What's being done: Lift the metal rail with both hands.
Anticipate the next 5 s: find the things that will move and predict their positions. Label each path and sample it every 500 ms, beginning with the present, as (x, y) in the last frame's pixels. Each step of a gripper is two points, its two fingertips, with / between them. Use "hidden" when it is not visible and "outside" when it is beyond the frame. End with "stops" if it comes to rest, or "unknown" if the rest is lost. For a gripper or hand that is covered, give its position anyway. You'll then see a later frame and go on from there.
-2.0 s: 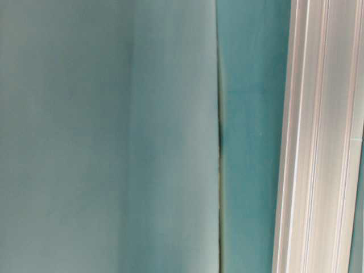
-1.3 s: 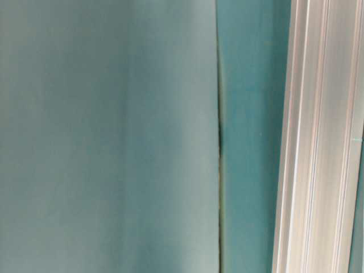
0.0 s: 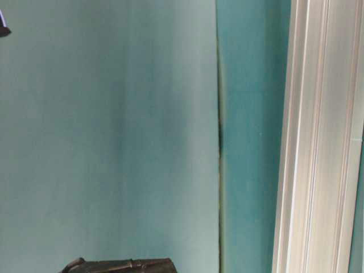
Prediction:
silver metal rail: (321, 138) (321, 138) (321, 138) (321, 138) (321, 138) (321, 138) (321, 138) (321, 138) (318, 138) (277, 137) (227, 135)
left gripper: (175, 268)/(172, 272) (174, 266)/(172, 272) (202, 270)/(199, 272) (234, 272)/(228, 272) (253, 272)/(249, 272) (286, 272)/(285, 272) (308, 272)/(314, 272) (311, 272)/(317, 272) outside outside outside

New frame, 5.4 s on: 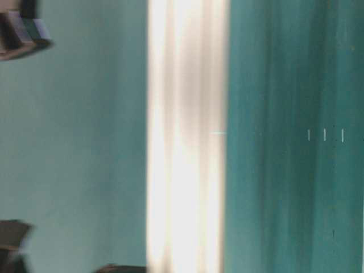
silver metal rail: (187, 134) (51, 131) (0, 131) hidden hidden hidden hidden (115, 133) (205, 136) (263, 137) (295, 138)
left gripper: (185, 272)/(191, 272) outside outside outside outside outside outside (102, 272)/(108, 272) outside outside outside

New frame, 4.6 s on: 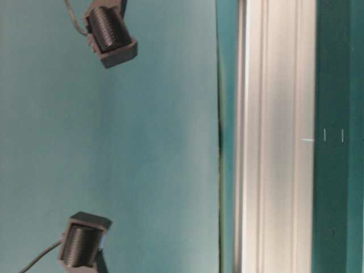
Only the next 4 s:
silver metal rail: (275, 138) (301, 138) (312, 138) (320, 138) stops
right gripper: outside outside outside outside outside outside outside (253, 0)/(256, 0) (188, 1)/(191, 0)

